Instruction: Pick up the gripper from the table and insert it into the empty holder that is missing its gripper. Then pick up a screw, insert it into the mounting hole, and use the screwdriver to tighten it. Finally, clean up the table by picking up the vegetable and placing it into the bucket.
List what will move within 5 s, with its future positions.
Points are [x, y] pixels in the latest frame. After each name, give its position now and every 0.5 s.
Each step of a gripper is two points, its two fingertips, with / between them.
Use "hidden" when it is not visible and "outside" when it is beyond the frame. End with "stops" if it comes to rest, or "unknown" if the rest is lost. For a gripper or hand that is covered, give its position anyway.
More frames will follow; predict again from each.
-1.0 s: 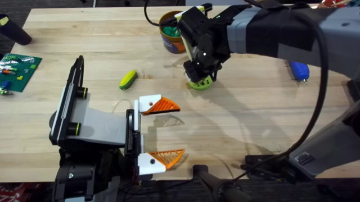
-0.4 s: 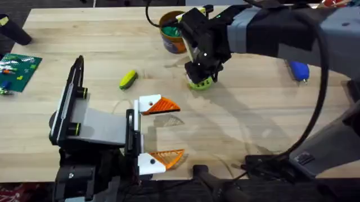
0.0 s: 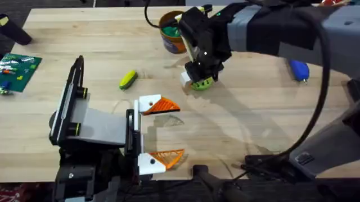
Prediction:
small black screw: [203, 83] [203, 83] [203, 83] hidden hidden hidden [205, 73] hidden hidden hidden hidden
right gripper: [194, 85]/[213, 77] [195, 86]/[214, 78] [193, 86]/[213, 78] [197, 85]/[210, 80] [200, 84]/[207, 81] [203, 81]/[206, 80] [203, 74]/[206, 73] [188, 66]/[192, 65] [166, 82]/[170, 82] [156, 101]/[159, 101] [152, 109]/[155, 109]

